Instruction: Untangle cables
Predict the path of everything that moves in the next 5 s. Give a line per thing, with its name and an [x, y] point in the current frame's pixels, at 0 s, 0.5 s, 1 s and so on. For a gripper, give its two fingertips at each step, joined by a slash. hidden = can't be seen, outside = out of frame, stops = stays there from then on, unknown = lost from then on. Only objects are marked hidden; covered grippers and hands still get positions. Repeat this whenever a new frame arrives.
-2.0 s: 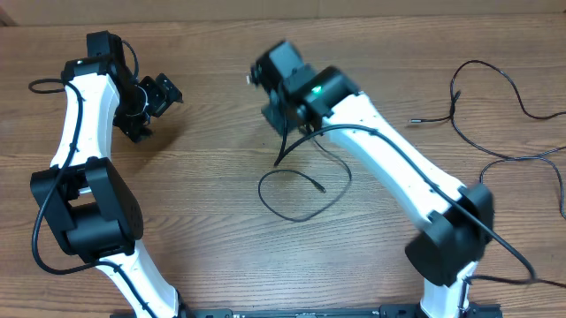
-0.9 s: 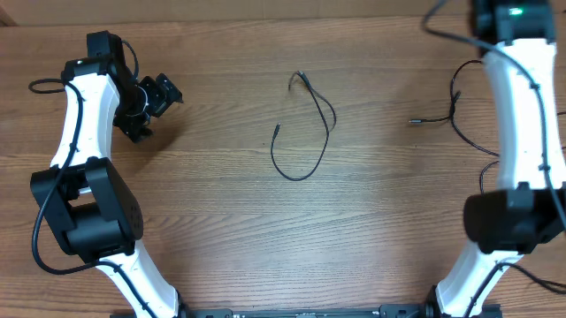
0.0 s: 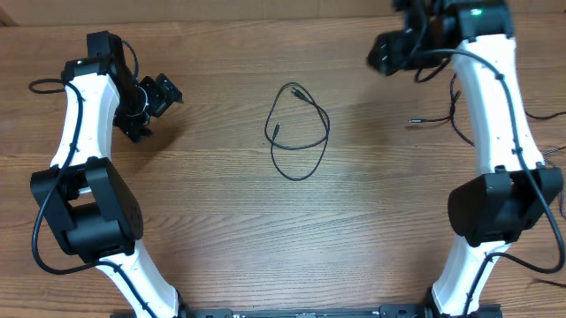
thin black USB cable: [299, 130] [299, 130] [299, 130] [299, 130] [297, 132] [307, 120] [341, 80] [386, 55] [417, 57] [426, 60] [426, 60]
robot's right gripper: [366, 65]/[396, 61] [322, 129]/[353, 122] [310, 136]/[341, 125] [313, 137]/[341, 131] [324, 135]/[330, 134] [324, 125]/[324, 125] [384, 17]/[384, 17] [531, 20]/[531, 20] outside [564, 11]/outside [472, 41]/[507, 46]

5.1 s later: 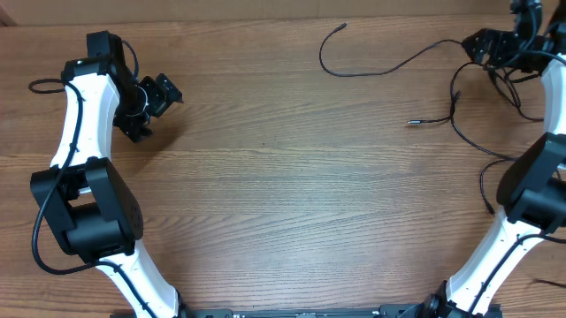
thin black USB cable: [426, 60] [426, 60] [433, 59] [442, 58] [448, 57] stops
robot's right gripper: [468, 46]/[505, 49] [494, 62]/[525, 62] [531, 54]/[539, 55] outside [539, 42]/outside [479, 33]/[531, 36] [448, 67]/[499, 67] stops

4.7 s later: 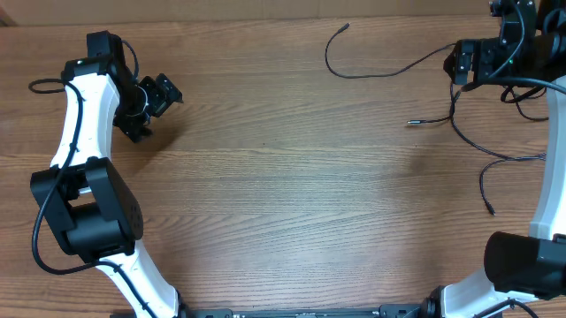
robot's left gripper: [154, 132]/[181, 102] [146, 120]/[175, 89] [167, 90]/[208, 64] [176, 87]/[215, 65] [145, 130]/[182, 120] [131, 178]/[167, 165] [145, 194]/[180, 179] [151, 191]/[192, 182] stops

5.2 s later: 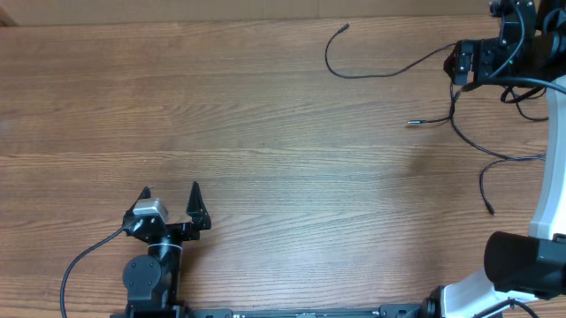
robot's right gripper: [448, 67]/[499, 68] [448, 67]/[499, 68] [453, 65]/[506, 65] [455, 69]/[509, 69] [456, 51]/[513, 46] [439, 86]/[490, 83] [451, 143]/[502, 143] [442, 168]/[490, 169] [434, 175]/[478, 179] stops

